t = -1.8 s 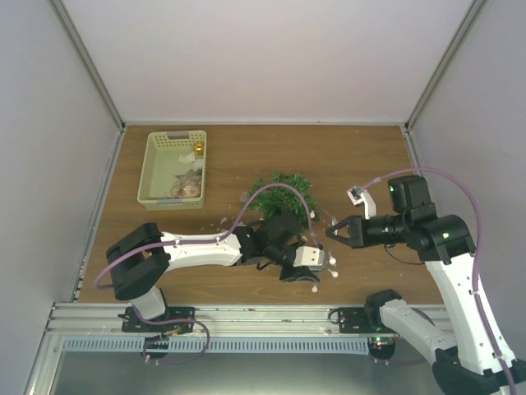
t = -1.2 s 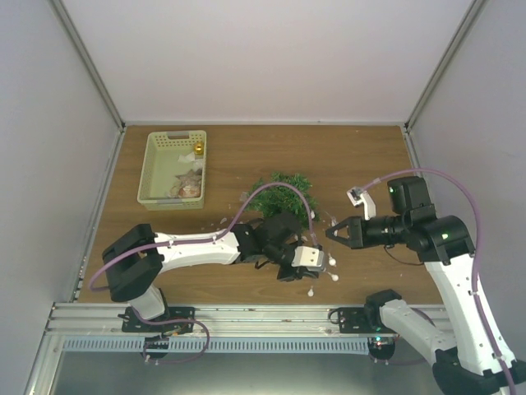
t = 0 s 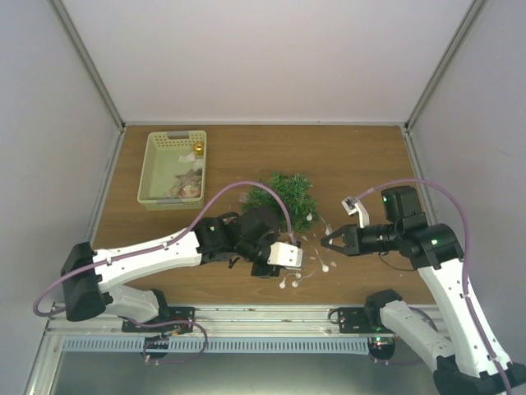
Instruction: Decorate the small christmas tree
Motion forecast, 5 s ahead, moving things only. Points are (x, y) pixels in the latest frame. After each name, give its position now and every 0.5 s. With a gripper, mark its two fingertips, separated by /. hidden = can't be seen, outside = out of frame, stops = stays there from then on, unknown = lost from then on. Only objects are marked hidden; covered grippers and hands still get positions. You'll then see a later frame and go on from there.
string of white ball lights: (306, 254) (299, 253) (286, 250) (277, 248) (274, 246) (273, 243) (270, 233) (272, 226) (275, 220) (275, 217) (275, 215)
robot's left gripper: (292, 268)/(292, 268) (280, 266)/(280, 266) (260, 262)/(260, 262) (245, 256)/(245, 256) (236, 252)/(236, 252) (229, 244)/(229, 244) (223, 229)/(223, 229) (221, 214)/(221, 214) (221, 202)/(221, 202) (222, 192)/(222, 192) (225, 186)/(225, 186)
robot's right gripper: (322, 243)/(323, 243) (318, 244)/(319, 244) (309, 243)/(310, 244) (298, 247)/(304, 247) (295, 246)/(305, 247) (303, 247)/(315, 247) (311, 237)/(326, 236) (313, 218)/(328, 217) (313, 197)/(330, 194) (304, 181)/(321, 177) (304, 139)/(326, 135)

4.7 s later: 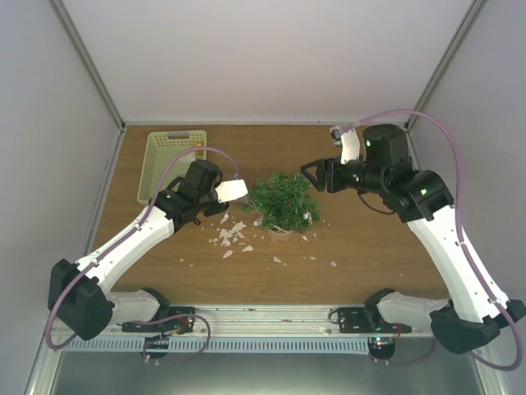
string of white ball lights: (275, 216) (275, 215) (275, 214) (275, 211) (272, 210) (271, 210) (271, 210) (270, 208) stops
robot's left gripper: (223, 189)/(223, 189) (226, 187)/(226, 187) (231, 185)/(231, 185) (235, 178)/(235, 178) (235, 171)/(235, 171) (235, 172)/(235, 172) (236, 170)/(236, 170) (238, 165)/(238, 165) (242, 159)/(242, 159) (245, 157)/(245, 157) (247, 156)/(247, 156)
robot's right gripper: (302, 169)/(321, 164) (307, 135)/(328, 132) (305, 128)/(324, 125) (307, 125)/(325, 122) (305, 108)/(313, 109) (299, 121)/(304, 121) (290, 153)/(295, 154) (281, 158)/(285, 158) (278, 160)/(281, 161) (272, 166)/(274, 167) (272, 174)/(274, 174)

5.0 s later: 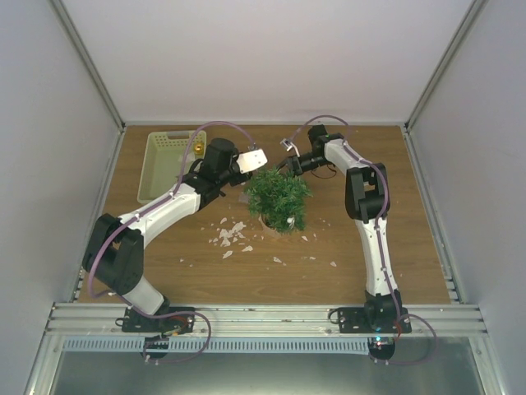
string of white ball lights: (269, 205) (268, 203) (268, 202) (269, 201) (269, 200) (270, 199) (270, 199) (270, 196) (271, 193) stops
robot's left gripper: (247, 156)/(247, 156) (249, 151)/(249, 151) (250, 151)/(250, 151) (251, 149)/(251, 149) (252, 148)/(252, 148) (253, 147)/(253, 147) (254, 147)/(254, 147) (256, 141)/(256, 141) stops
robot's right gripper: (271, 174)/(274, 174) (267, 178)/(268, 178) (264, 175)/(266, 175) (269, 170)/(273, 170) (264, 171)/(267, 171) (262, 173)/(265, 173) (263, 181)/(266, 181) (265, 183)/(265, 183) (265, 183)/(265, 183) (268, 179)/(268, 179) (279, 169)/(279, 169)

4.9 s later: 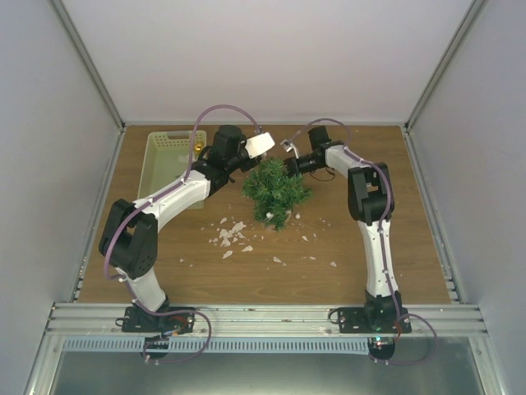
string of white ball lights: (272, 192) (277, 188) (280, 189) (284, 186) (286, 180) (281, 173) (281, 173) (283, 169) (286, 165) (288, 164) (292, 164)
robot's left gripper: (257, 141)/(258, 143) (256, 136)/(260, 143) (255, 135)/(261, 144) (247, 132)/(255, 143) (238, 159)/(246, 170) (231, 177)/(239, 187) (228, 177)/(237, 186) (226, 173)/(235, 183) stops
robot's right gripper: (273, 174)/(273, 174) (293, 157)/(294, 157) (302, 153)/(302, 153) (311, 150)/(311, 149) (312, 132)/(312, 132) (298, 114)/(298, 114) (296, 113)/(296, 113) (302, 103)/(302, 103) (310, 97)/(310, 97) (315, 94)/(316, 94) (324, 94)/(325, 94)

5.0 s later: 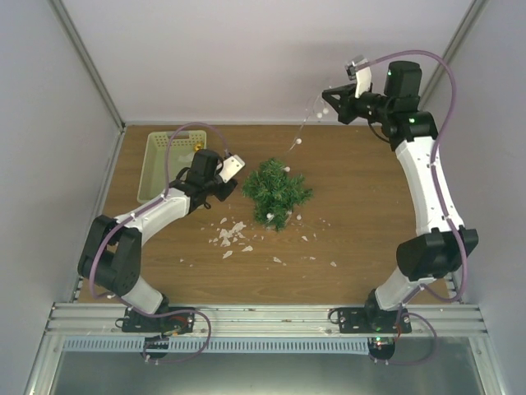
string of white ball lights: (292, 164) (294, 171) (300, 177) (303, 181) (303, 189) (302, 196) (298, 201) (292, 204) (284, 206) (276, 207) (271, 207)
robot's left gripper: (226, 172)/(235, 182) (225, 170)/(235, 180) (225, 168)/(235, 177) (226, 166)/(236, 176) (227, 163)/(237, 173) (227, 162)/(237, 172) (227, 160)/(239, 171) (224, 157)/(240, 171) (218, 154)/(237, 170) (214, 148)/(235, 165) (212, 146)/(233, 163)
robot's right gripper: (324, 94)/(325, 94) (328, 115)/(328, 114) (341, 126)/(342, 125) (347, 143)/(348, 143) (345, 168)/(346, 168) (340, 183)/(341, 183) (333, 196)/(334, 196) (314, 208)/(315, 207) (282, 213)/(282, 213) (257, 209)/(257, 209) (249, 205)/(250, 204)

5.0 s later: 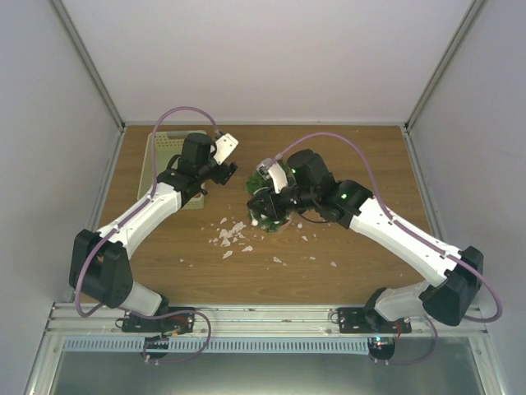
robot's left gripper: (212, 146)/(233, 163) (212, 145)/(233, 163) (212, 145)/(233, 163) (211, 145)/(232, 162) (209, 144)/(231, 161) (197, 145)/(222, 168) (204, 177)/(223, 202) (199, 175)/(218, 199) (217, 185)/(230, 206) (226, 175)/(237, 193) (228, 174)/(239, 190)
robot's right gripper: (249, 205)/(250, 204) (243, 201)/(245, 200) (236, 195)/(240, 192) (229, 196)/(239, 188) (222, 198)/(241, 185) stops

